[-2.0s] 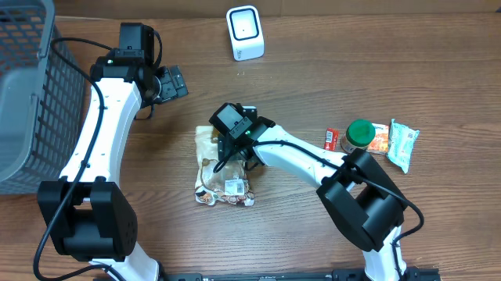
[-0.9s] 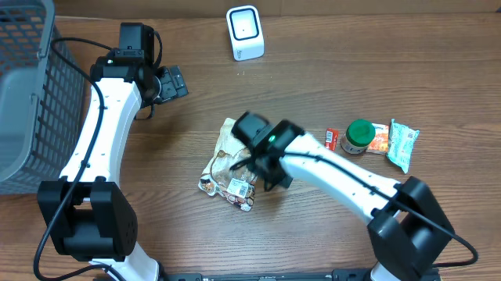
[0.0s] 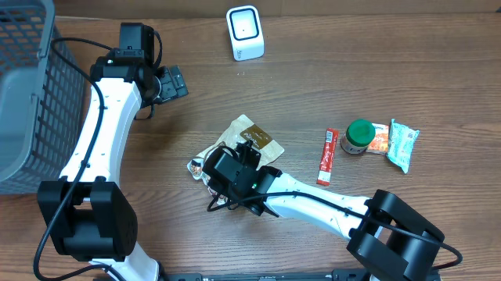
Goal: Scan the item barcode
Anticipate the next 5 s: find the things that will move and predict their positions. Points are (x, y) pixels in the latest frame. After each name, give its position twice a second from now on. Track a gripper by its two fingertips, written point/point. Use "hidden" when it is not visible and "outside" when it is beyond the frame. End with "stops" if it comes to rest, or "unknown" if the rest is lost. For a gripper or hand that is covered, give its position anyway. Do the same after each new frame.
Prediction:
robot's right gripper: (219, 180)/(224, 183) (254, 173)/(255, 173) (243, 192)/(243, 192) (232, 197)/(232, 197) (221, 177)/(224, 178) (204, 163)/(234, 155) (221, 164)/(255, 142) (246, 123)/(275, 111) (241, 147)/(266, 134) (242, 150)/(263, 137) (243, 148)/(262, 137)

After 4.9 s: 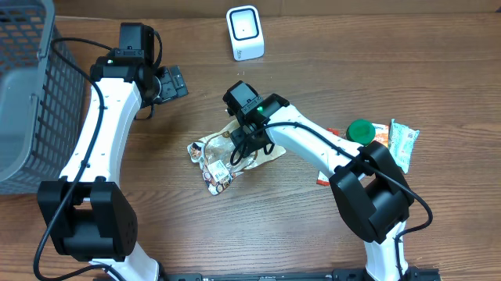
beige and brown snack pouch: (234, 151) (235, 151) (234, 153) (230, 155) (227, 159) (223, 162) (228, 155) (234, 145) (227, 124) (227, 74) (249, 14)
robot's right gripper: (243, 148)/(262, 136) (243, 154)/(262, 142) (245, 154)/(261, 147) (244, 155)/(255, 150) (236, 140)/(252, 136) (240, 152)/(261, 146) (239, 161)/(249, 158) (252, 150)/(256, 149) (249, 125)/(254, 125) (243, 93)/(249, 92) (286, 0)/outside

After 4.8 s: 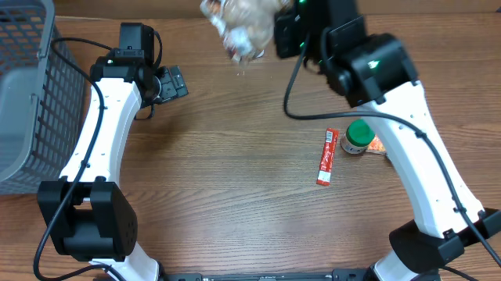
beige and brown snack pouch: (249, 16) (250, 12) (251, 8) (244, 13) (235, 26) (242, 35) (283, 90) (297, 121) (302, 135) stops
robot's right gripper: (278, 21)/(284, 20) outside outside (243, 9)/(246, 5) (238, 33)/(241, 30) (240, 45)/(243, 41) (290, 65)/(296, 61) (288, 110)/(325, 91) (287, 111)/(324, 92) (286, 109)/(323, 90) (293, 93)/(336, 74)

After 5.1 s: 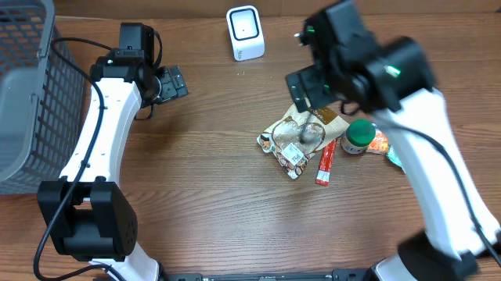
robot's right gripper: (297, 90)/(343, 71) (358, 107)/(421, 85) (433, 179)/outside (448, 235)/outside (421, 225)/(485, 205) (376, 173)/(429, 159) (349, 160)/(396, 144) (335, 165)/(375, 151) stops

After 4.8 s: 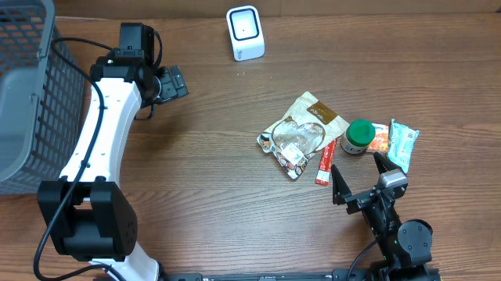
robot's left gripper: (140, 102)/(176, 88) (140, 102)/(176, 88) (121, 84)/(162, 67) (70, 93)/(122, 72) (75, 137)/(127, 117) (103, 194)/(148, 177) (125, 216)/(165, 201) (117, 172)/(157, 162) (118, 158)/(157, 153) (130, 167)/(169, 162) (127, 165)/(170, 164)

